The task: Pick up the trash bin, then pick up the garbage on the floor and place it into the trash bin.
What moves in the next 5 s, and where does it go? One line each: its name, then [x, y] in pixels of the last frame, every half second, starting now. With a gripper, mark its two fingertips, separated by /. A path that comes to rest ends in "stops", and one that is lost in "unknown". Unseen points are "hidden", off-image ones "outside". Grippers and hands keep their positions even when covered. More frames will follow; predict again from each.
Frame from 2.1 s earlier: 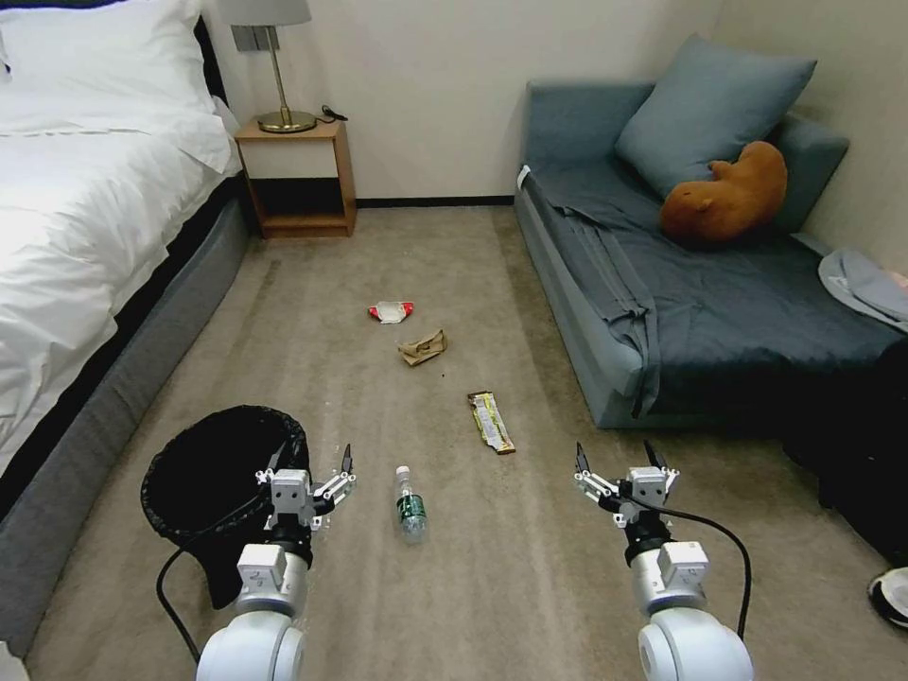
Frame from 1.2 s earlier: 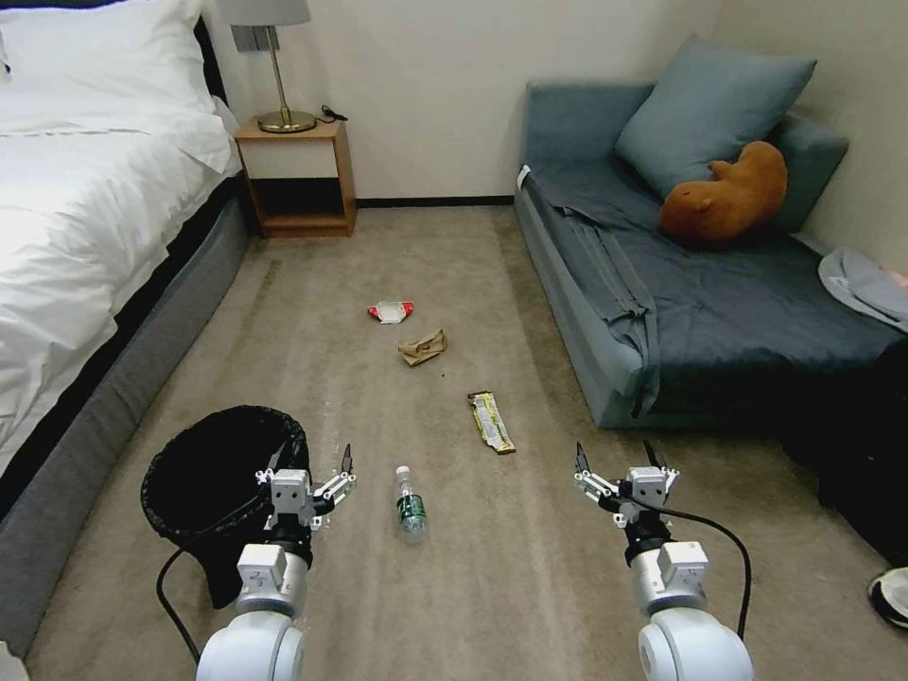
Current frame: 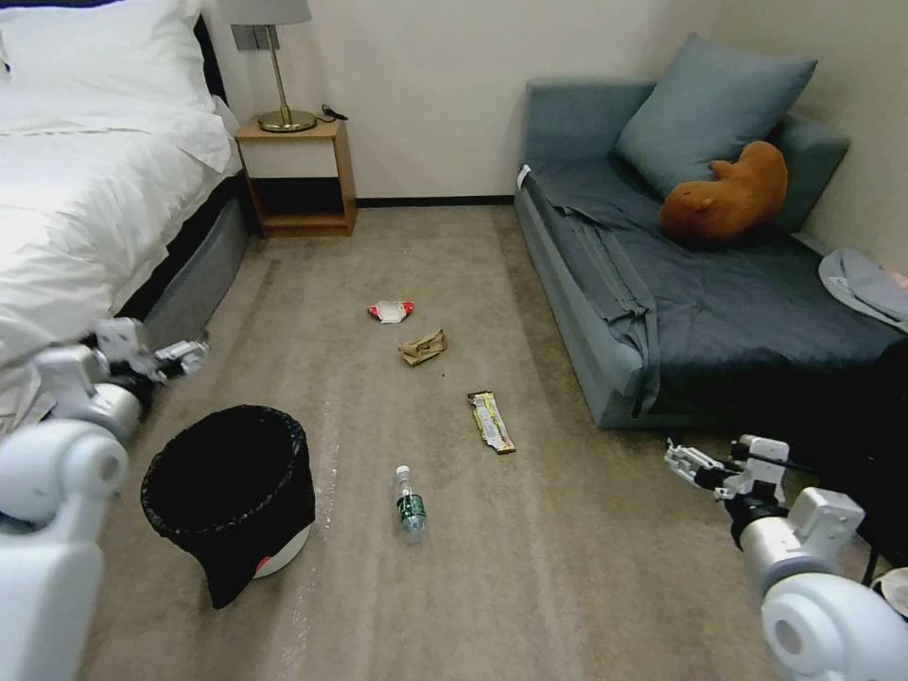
trash bin with black liner: [228, 498] [228, 498] [228, 498] [228, 498] [228, 498] [234, 486] [236, 463] [222, 439] [209, 413] [203, 406] [204, 407]
robot's left gripper: [135, 340]/[205, 334] [134, 351]/[204, 346] [114, 425]/[179, 414] [140, 450]/[202, 442] [146, 461]/[204, 455] [161, 463]/[184, 460] [166, 453]/[173, 452] [153, 404]/[157, 404] [141, 367]/[145, 367] stops
robot's right gripper: [741, 446]/[671, 431] [753, 447]/[680, 433] [737, 452]/[666, 442] [736, 452]/[666, 441] [737, 454]/[666, 442] [736, 455]/[666, 444] [733, 456]/[663, 444] [723, 458]/[655, 446] [692, 457]/[628, 450] [677, 462]/[616, 455] [677, 463]/[615, 457]

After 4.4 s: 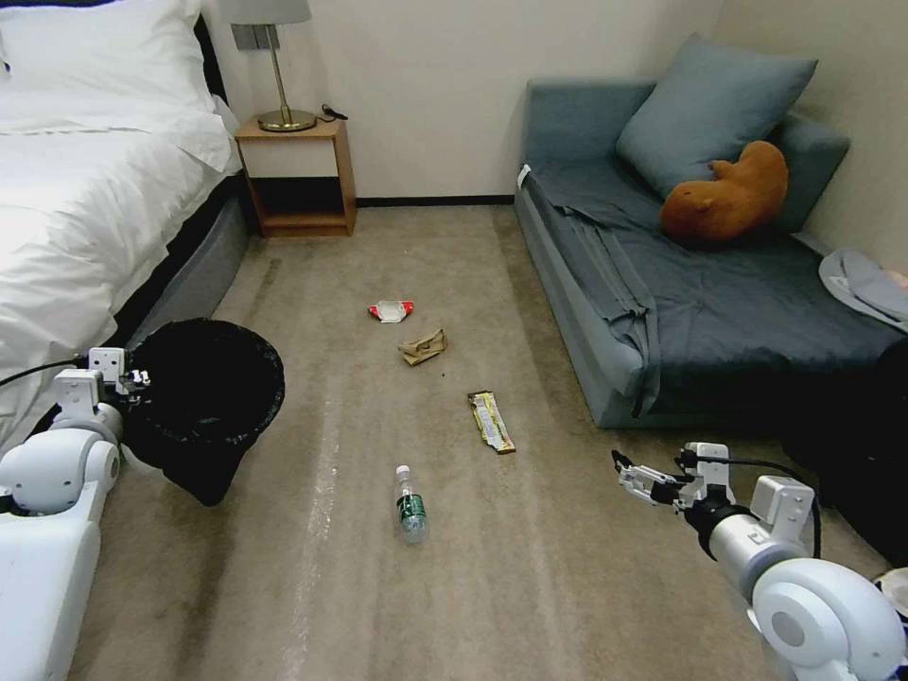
plastic water bottle with green label: [410, 505] [410, 512] [410, 519] [410, 526] [409, 545] [407, 568] [406, 594] [405, 617] [403, 640] stops
yellow snack wrapper: [491, 423] [492, 428] [493, 432] [494, 437] [495, 450] [496, 466] [499, 483] [500, 498] [502, 513] stops
robot's left gripper: [136, 364]/[140, 364] [139, 366]/[143, 366] [140, 369]/[143, 369] [140, 370]/[144, 370] [140, 369]/[144, 369] [137, 371]/[141, 371] [134, 373]/[138, 373] [134, 371]/[138, 371] [136, 377]/[139, 377] stops
robot's right gripper: [678, 462]/[616, 455] [677, 462]/[616, 456] [675, 463]/[614, 458] [674, 464]/[613, 459] [675, 465]/[614, 459] [674, 467]/[613, 462] [671, 470]/[610, 466] [667, 472]/[606, 468] [654, 476]/[594, 474] [630, 473]/[574, 475] [545, 512]/[494, 525]

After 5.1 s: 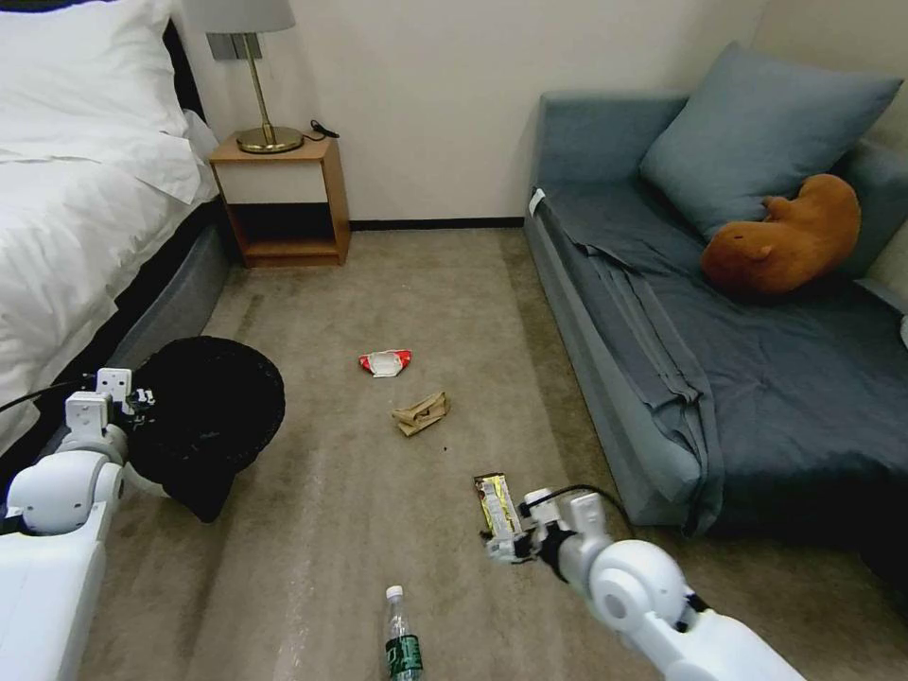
trash bin with black liner: [203, 423] [209, 428] [216, 434] [220, 438] [216, 435] [222, 432] [241, 431] [263, 431] [268, 426] [267, 423] [255, 418]
plastic water bottle with green label: [403, 644] [403, 644] [403, 644] [404, 642] [410, 629] [432, 520] [379, 447] [307, 388] [287, 396] [292, 404] [277, 420]
robot's left gripper: [140, 382]/[144, 382] [150, 392]/[154, 393] [158, 396]/[161, 397] [160, 392]/[163, 392] [151, 391]/[154, 391] [158, 388]/[162, 389] [183, 387]/[187, 388] [206, 387]/[210, 388] [214, 378]/[217, 379] stops
robot's right gripper: [527, 523]/[478, 541] [459, 554]/[414, 585] [427, 586]/[384, 625] [421, 608]/[379, 649] [419, 617]/[396, 640] [430, 515]/[423, 521] [401, 403]/[394, 410] [296, 373]/[287, 381] [288, 395]/[279, 402] [296, 400]/[277, 413] [321, 382]/[276, 412]

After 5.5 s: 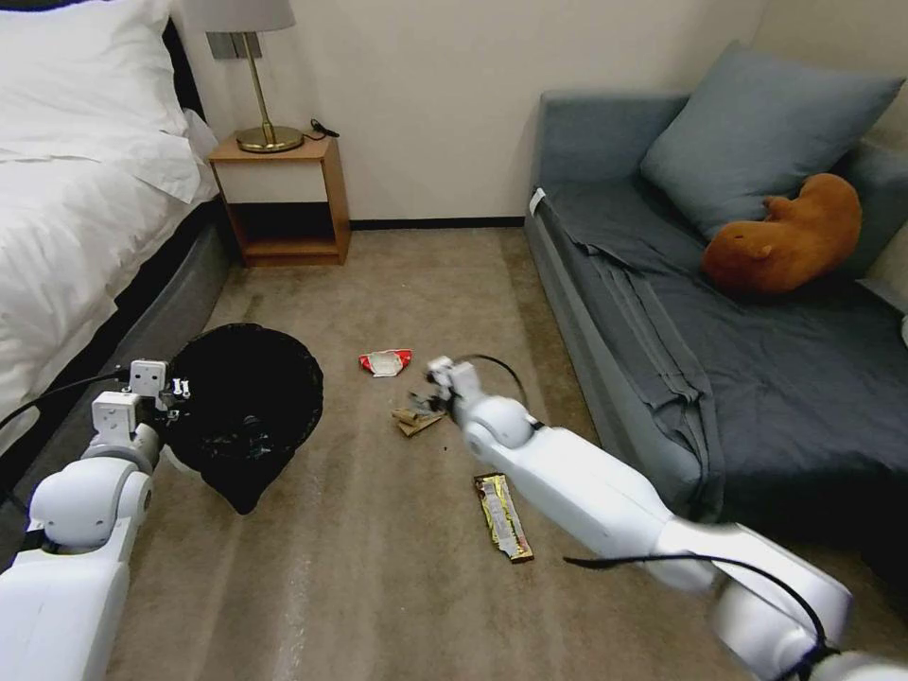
yellow snack wrapper: [502, 516] [502, 516] [502, 516] [502, 516] [505, 516] [510, 514] [515, 508] stops
robot's right gripper: [457, 376]/[415, 396] [502, 445]/[463, 465] [507, 470]/[469, 490] [510, 482]/[474, 501] [505, 490]/[482, 503] [497, 504]/[494, 505] [498, 507]/[498, 507] [499, 500]/[499, 500] [515, 491]/[501, 499] [534, 489]/[500, 509] [536, 495]/[502, 515]

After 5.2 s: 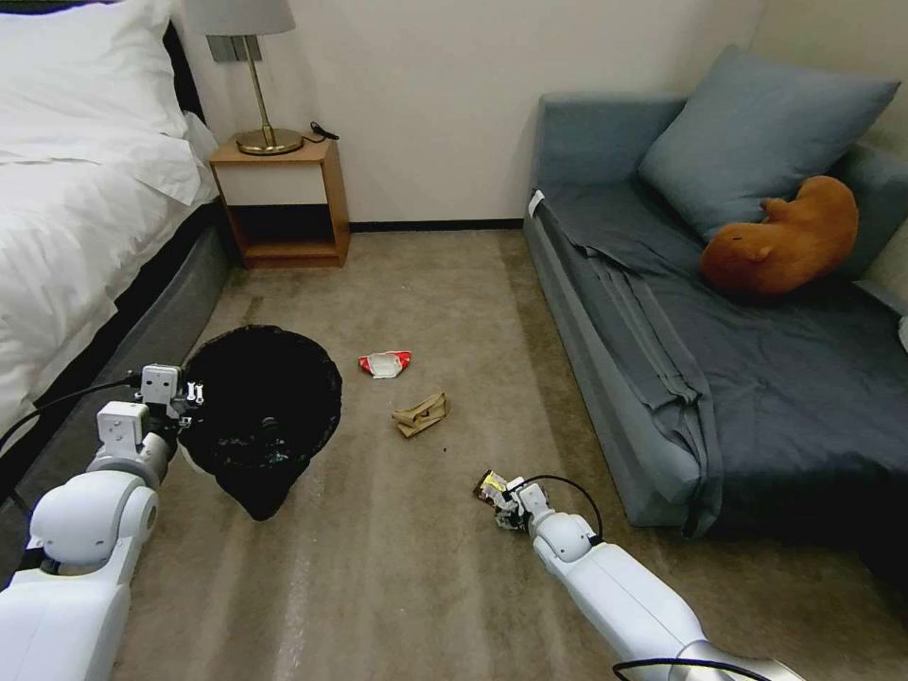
trash bin with black liner: [260, 416] [255, 419] [266, 421] [282, 419] [296, 417] [292, 417] [277, 416] [263, 415] [245, 414] [226, 418] [210, 423]
plastic water bottle with green label: [272, 441] [270, 444] [279, 446] [293, 444] [308, 443] [305, 442] [292, 440] [278, 439] [261, 437] [244, 439] [231, 443]
yellow snack wrapper: [516, 507] [521, 505] [530, 470] [492, 415] [391, 378] [325, 386] [297, 410] [269, 434] [247, 444] [229, 448] [214, 453]
robot's left gripper: [196, 371]/[199, 372] [191, 375]/[194, 375] [199, 378]/[202, 378] [222, 376]/[225, 376] [236, 374]/[239, 375] [244, 376]/[247, 376] [241, 378]/[244, 379] [209, 373]/[212, 373] [176, 380]/[180, 380] [154, 387]/[157, 387] [141, 389]/[145, 389]
robot's right gripper: [532, 499]/[504, 516] [522, 507]/[510, 514] [523, 478]/[523, 478] [491, 407]/[491, 408] [353, 380]/[352, 380] [339, 384]/[339, 385] [336, 392]/[313, 406] [404, 364]/[355, 381] [484, 376]/[439, 386] [508, 390]/[464, 400] [502, 398]/[459, 409]

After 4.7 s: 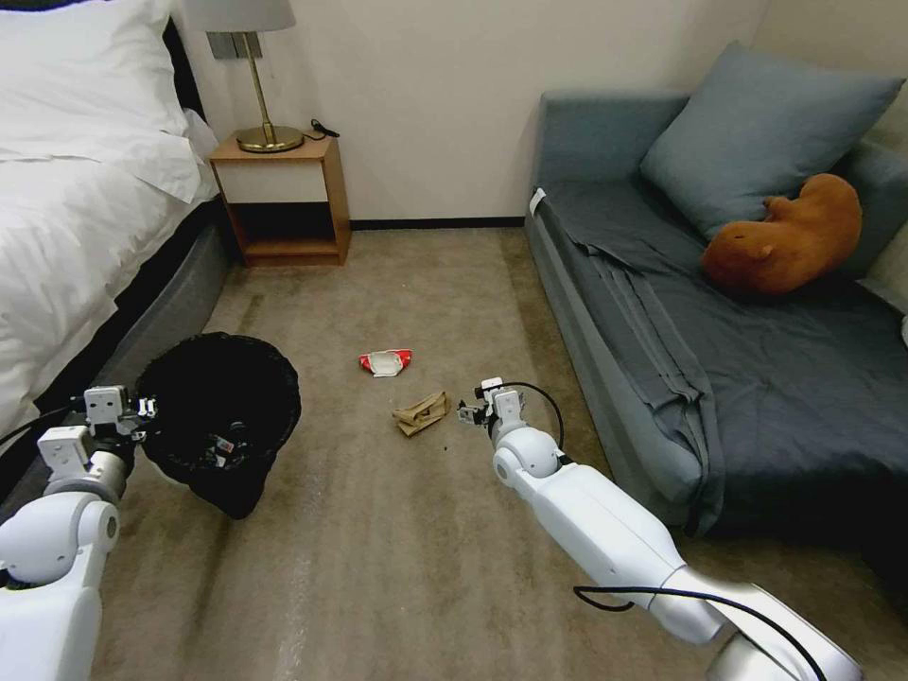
trash bin with black liner: [218, 420] [209, 422] [206, 422] [203, 423] [204, 424] [207, 426] [206, 427] [205, 428] [203, 429] [205, 434] [207, 443]
plastic water bottle with green label: [237, 441] [231, 442] [229, 442] [226, 443] [226, 446] [228, 447] [227, 448] [225, 449] [226, 450] [228, 454] [226, 463]
yellow snack wrapper: [221, 451] [214, 452] [212, 452] [209, 453] [209, 455] [211, 457] [209, 457] [208, 458] [208, 460] [210, 464] [209, 473]
robot's left gripper: [145, 387]/[149, 386] [139, 389]/[142, 389] [136, 392]/[140, 391] [134, 392]/[138, 391] [135, 393]/[138, 393] [138, 395]/[142, 394] [137, 395]/[141, 394] [136, 397]/[139, 396] [133, 399]/[137, 399] [136, 404]/[139, 404] [137, 413]/[141, 412]
robot's right gripper: [505, 393]/[462, 404] [500, 401]/[456, 413] [496, 403]/[453, 416] [496, 404]/[453, 417] [495, 407]/[452, 420] [496, 410]/[453, 423] [497, 410]/[454, 424] [498, 411]/[456, 424] [496, 413]/[454, 427] [489, 418]/[448, 434] [458, 426]/[426, 458]

